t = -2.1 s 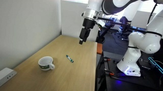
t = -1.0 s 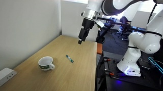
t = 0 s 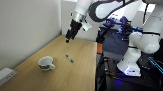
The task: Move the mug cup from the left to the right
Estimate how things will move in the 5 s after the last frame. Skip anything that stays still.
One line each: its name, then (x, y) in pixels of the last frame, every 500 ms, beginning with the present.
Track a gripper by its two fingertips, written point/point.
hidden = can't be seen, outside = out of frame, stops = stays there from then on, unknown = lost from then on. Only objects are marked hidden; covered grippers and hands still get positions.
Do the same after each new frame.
gripper: (72, 39)/(67, 42) (69, 38)/(63, 42) (65, 42)/(59, 46) (62, 46)/(56, 50) (61, 47)/(56, 51) (60, 48)/(53, 52) (57, 49)/(50, 53) (55, 52)/(49, 56) (55, 53)/(49, 58) (54, 55)/(49, 59) (52, 58)/(50, 59)

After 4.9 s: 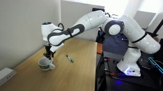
white and green mug: (46, 63) (46, 63) (46, 62) (48, 58) (50, 54) (52, 52) (53, 49) (54, 48) (56, 47) (59, 45) (62, 44)
gripper: (53, 57)/(50, 59) (51, 58)/(50, 59) (51, 57)/(50, 58) (53, 54)/(52, 54) (55, 51)/(54, 51) (57, 49)/(56, 49) (58, 47)/(57, 47) (59, 46)/(58, 46) (61, 45)/(60, 45) (64, 44)/(63, 44) (67, 43)/(66, 43)

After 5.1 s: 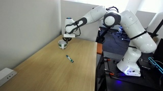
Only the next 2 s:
white and green mug: (63, 44) (66, 44) stops
gripper: (67, 43)/(66, 43) (71, 43)/(70, 43) (71, 42)/(69, 42) (70, 38)/(67, 38) (70, 35)/(64, 35)

